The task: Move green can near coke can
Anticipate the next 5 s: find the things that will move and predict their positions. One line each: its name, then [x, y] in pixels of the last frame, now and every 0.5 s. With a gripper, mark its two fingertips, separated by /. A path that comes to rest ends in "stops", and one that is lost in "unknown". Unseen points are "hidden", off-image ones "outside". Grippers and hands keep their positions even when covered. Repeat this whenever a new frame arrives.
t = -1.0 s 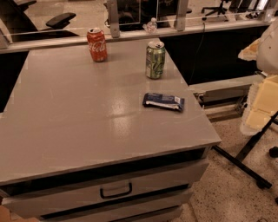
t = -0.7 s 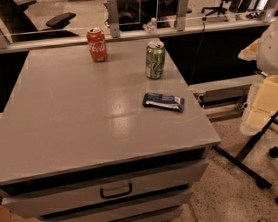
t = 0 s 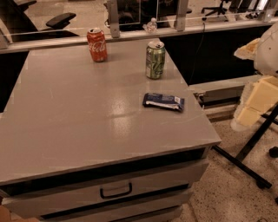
green soda can: [156, 60] [156, 60] [156, 60] [156, 60] [156, 60] [156, 60] [156, 60] [152, 58] [143, 52] [129, 47] [117, 46]
robot gripper: [236, 127]/[235, 53] [217, 113]/[226, 50] [195, 98]/[211, 49] [190, 100]/[207, 52] [174, 96]/[195, 53] [156, 88]/[182, 52] [144, 80]/[169, 54] [137, 66]/[153, 51] [132, 57]/[145, 45] [118, 51]/[131, 41] [107, 50]/[119, 40]

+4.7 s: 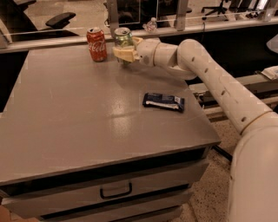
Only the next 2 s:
green soda can: [124, 46] [114, 46] [109, 48] stops
robot gripper: [113, 50]/[126, 40] [104, 50]/[116, 40] [98, 53]/[111, 42] [97, 57]/[113, 42] [102, 64]/[127, 37]

